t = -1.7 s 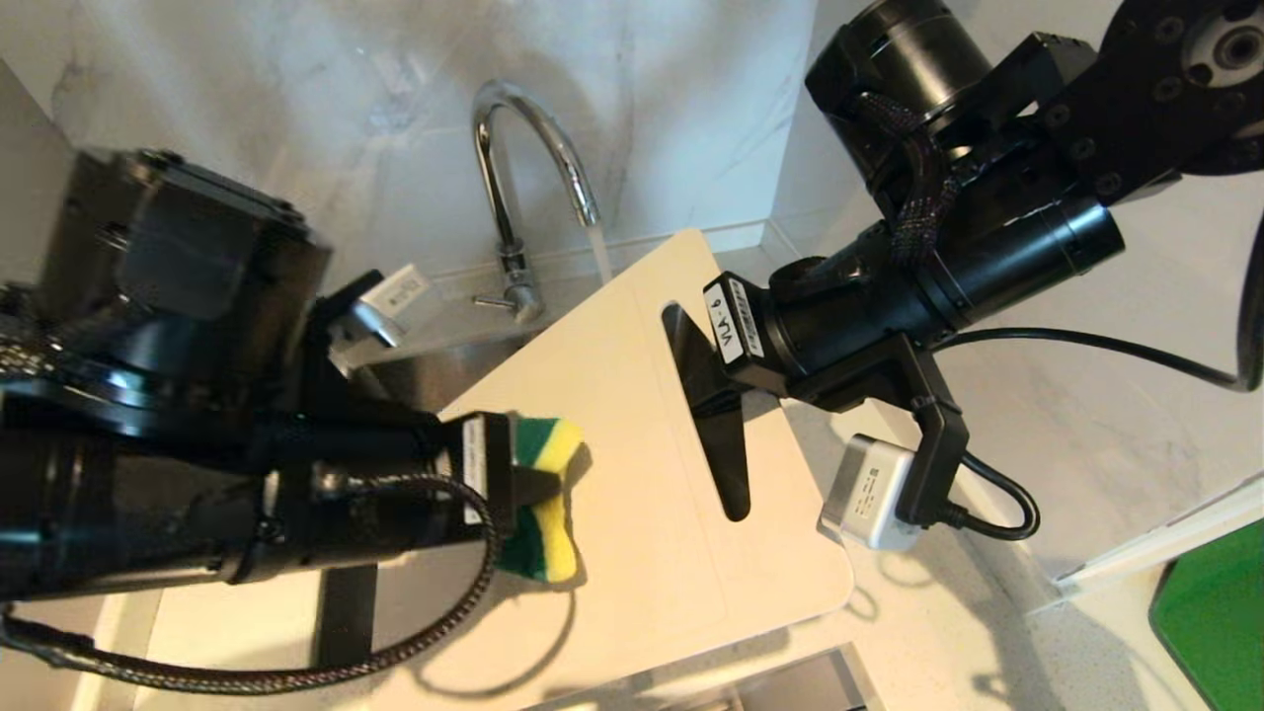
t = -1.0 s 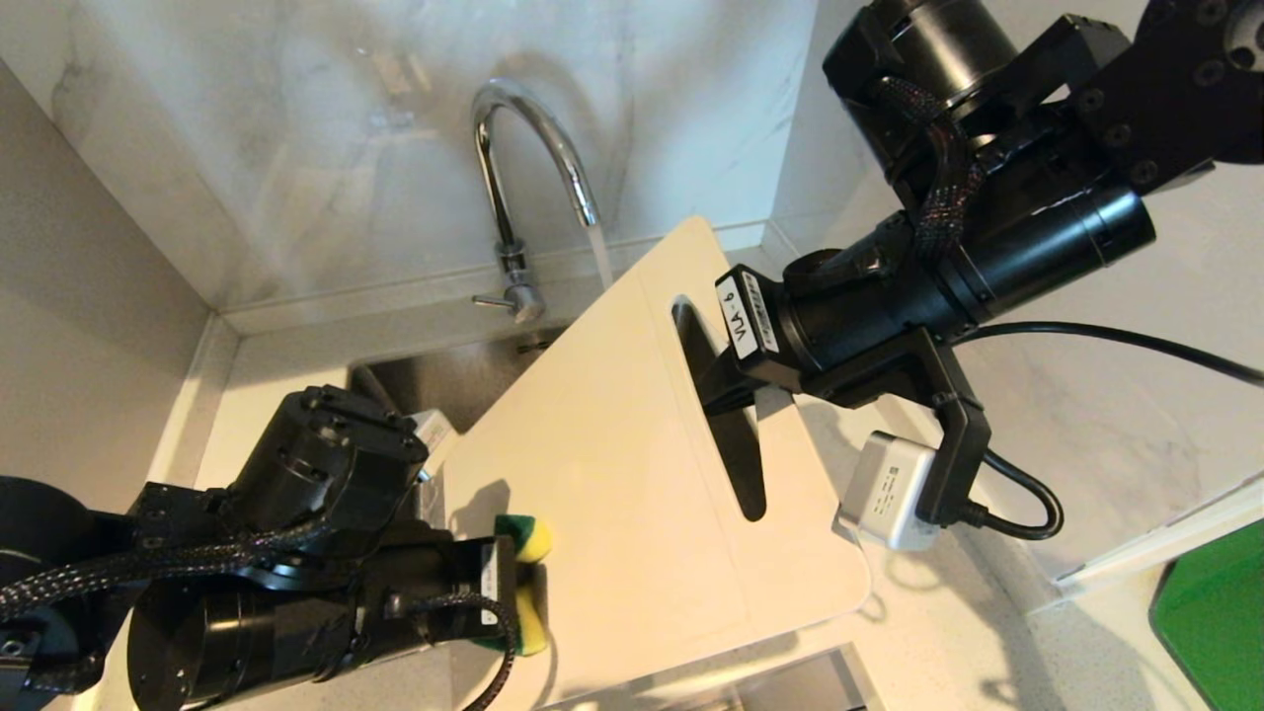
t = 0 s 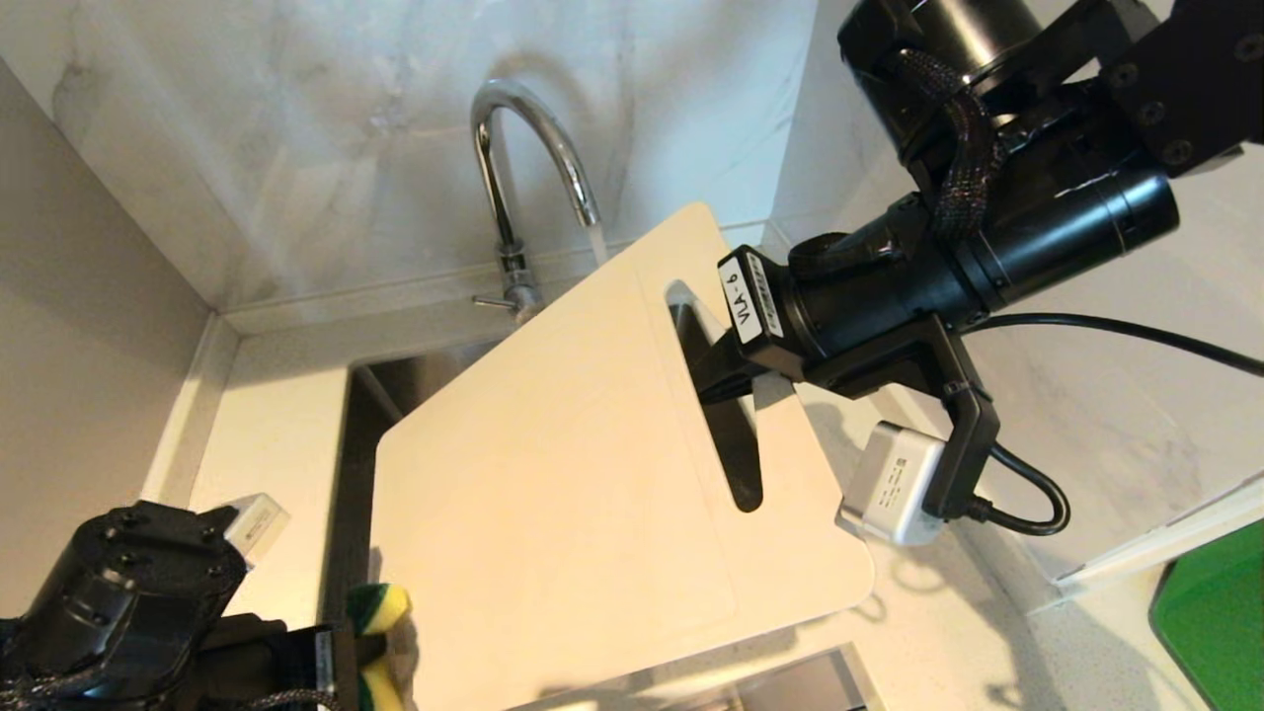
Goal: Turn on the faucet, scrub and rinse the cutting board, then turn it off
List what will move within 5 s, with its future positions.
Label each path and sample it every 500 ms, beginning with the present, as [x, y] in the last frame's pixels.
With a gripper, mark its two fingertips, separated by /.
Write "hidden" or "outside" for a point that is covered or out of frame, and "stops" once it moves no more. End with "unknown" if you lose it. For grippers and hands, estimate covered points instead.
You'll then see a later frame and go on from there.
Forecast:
white cutting board: [596, 484] [598, 481] [600, 478] [598, 484] [610, 471] [651, 450] [656, 447] [657, 443] [654, 441] stops
green and yellow sponge: [377, 654] [354, 616] [331, 578] [413, 470] [555, 470] [542, 579] [477, 611] [438, 629] [379, 607] [314, 576] [249, 545]
robot's left gripper: [364, 657]/[367, 656] [303, 654]/[306, 653] [315, 584]/[318, 583] [411, 467]/[415, 465] [563, 464]/[566, 464] [540, 591]/[543, 592] [466, 617]/[470, 617] [426, 635]/[430, 634] [384, 639]/[387, 639] [311, 576]/[314, 575] [248, 546]/[251, 545]
robot's right gripper: [691, 398]/[682, 395] [695, 395]/[686, 392] [697, 393]/[687, 390] [693, 399]/[684, 396] [705, 390]/[695, 387] [723, 376]/[714, 373] [728, 370]/[719, 367] [732, 365]/[723, 362] [736, 361]/[728, 357] [745, 356]/[736, 352] [755, 348]/[746, 344]

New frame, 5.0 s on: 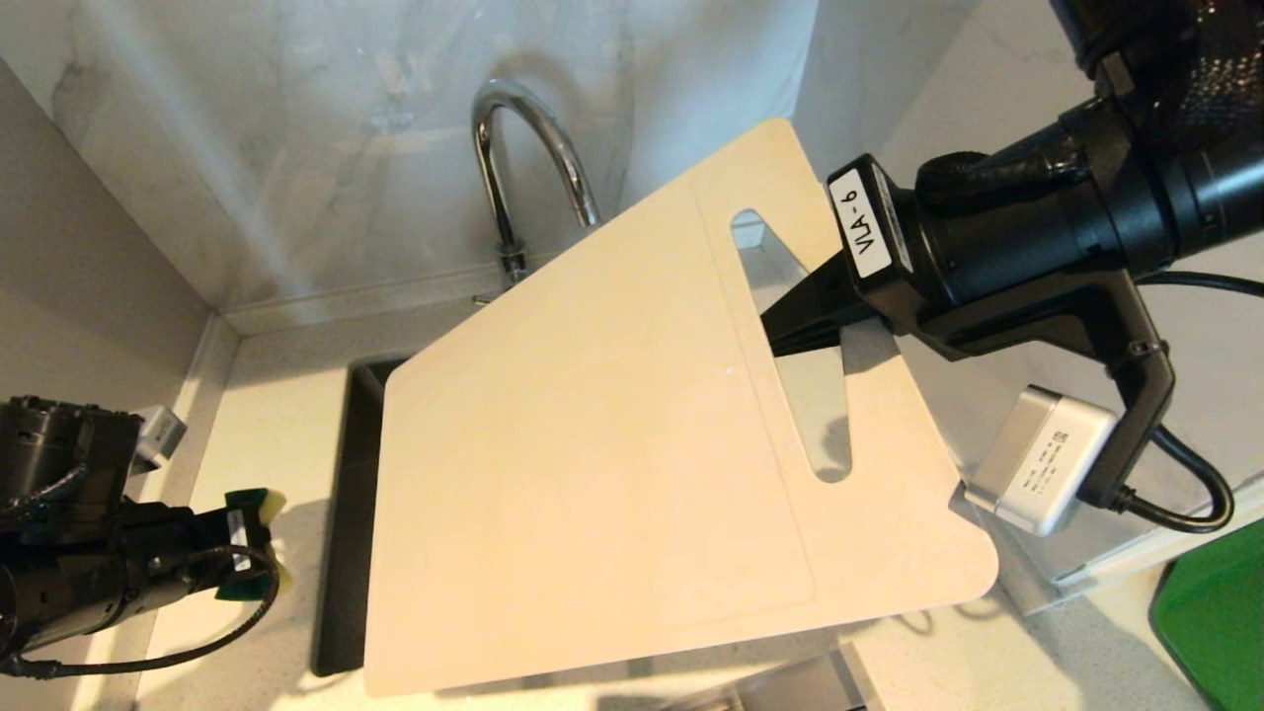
white cutting board: [646, 436] [672, 339] [672, 181] [679, 104] [700, 90] [722, 90] [735, 83] [735, 83] [733, 83] [741, 81] [749, 80]
green and yellow sponge: [249, 545] [247, 545] [247, 545] [247, 545] [246, 551] [227, 578] [198, 628] [203, 650] stops
robot's left gripper: [248, 546]/[251, 545] [246, 546]/[249, 545] [245, 545]/[248, 544] [246, 545]/[249, 544] [246, 544]/[249, 543] [217, 577]/[220, 576] [185, 634]/[189, 633] [179, 663]/[203, 655] [141, 659]/[231, 628] [95, 612]/[157, 593] [2, 578]/[5, 577]
robot's right gripper: [755, 348]/[746, 344] [799, 279]/[789, 273] [826, 83]/[817, 72] outside outside outside outside outside outside outside outside

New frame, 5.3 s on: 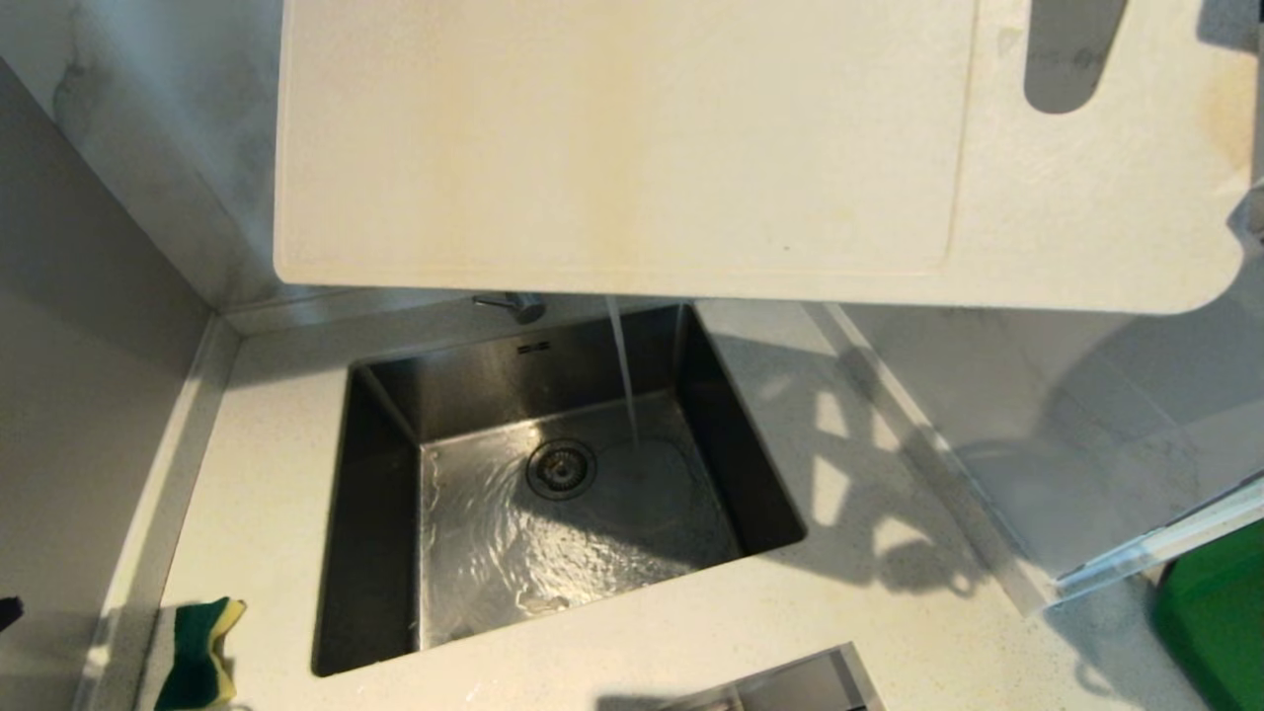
white cutting board: [754, 79] [768, 84] [779, 89] [780, 95] [780, 93] [786, 85] [792, 78] [794, 45] [796, 33] [893, 20] [987, 4]

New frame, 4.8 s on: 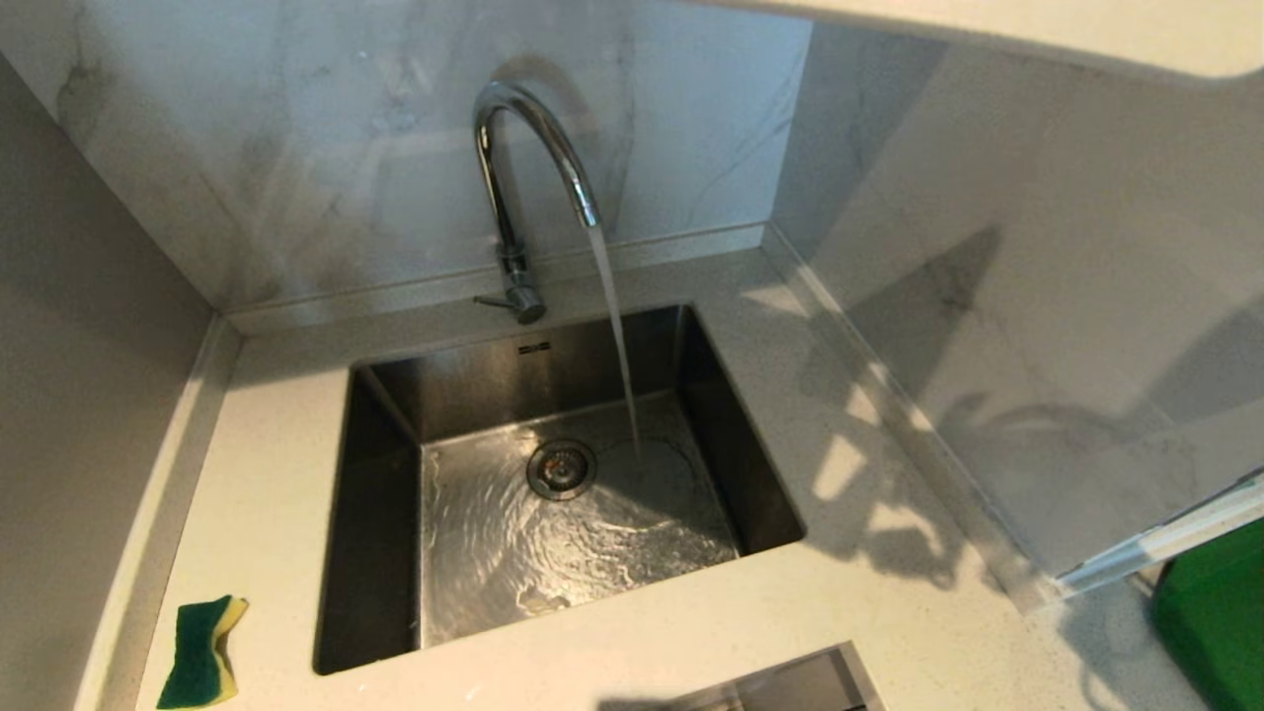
white cutting board: [987, 4] hidden hidden hidden [911, 11] [863, 105] [837, 247] [819, 345] [815, 360] [831, 362] [853, 356]
robot's right gripper: outside outside outside outside [988, 23]/[995, 2] [925, 198]/[932, 184] [895, 328]/[901, 317] [872, 417]/[875, 407] [877, 465]/[882, 455] [914, 467]/[920, 457] [971, 478]/[977, 468]

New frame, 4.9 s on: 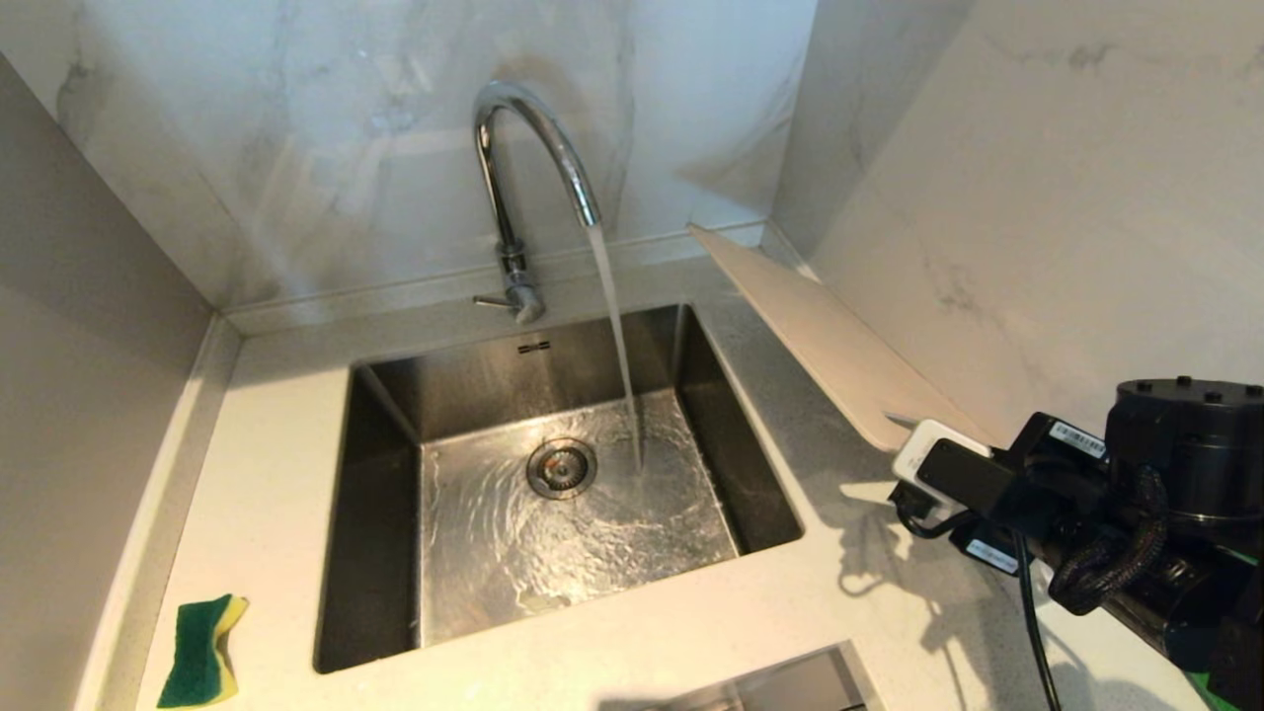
white cutting board: [853, 355] [847, 360] [825, 357] [796, 372] [793, 395] [797, 419] [800, 440] [804, 460] [807, 489] [820, 516] [829, 533]
robot's right gripper: [970, 474]/[976, 464] [959, 474]/[965, 465] [920, 478]/[925, 469] [890, 503]/[894, 494] [882, 518]/[886, 509] [889, 569]/[893, 559] [893, 607]/[897, 594] [895, 638]/[901, 622] [893, 672]/[898, 653] [906, 709]/[910, 691] outside

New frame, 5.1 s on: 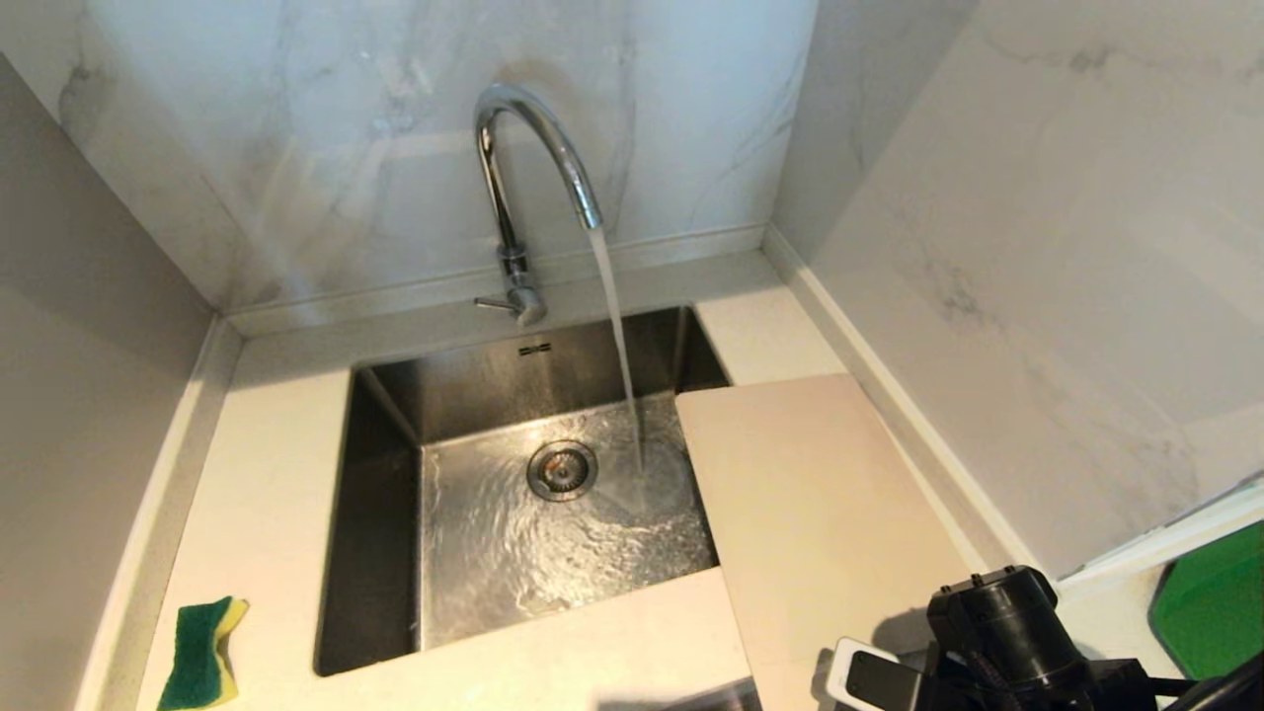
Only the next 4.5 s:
robot's right gripper: outside outside outside outside outside/[940, 698] [865, 689]/[916, 596] [837, 566]/[916, 484] [909, 464]/[1028, 399] [1043, 420]/[1217, 361] [1148, 409]/outside

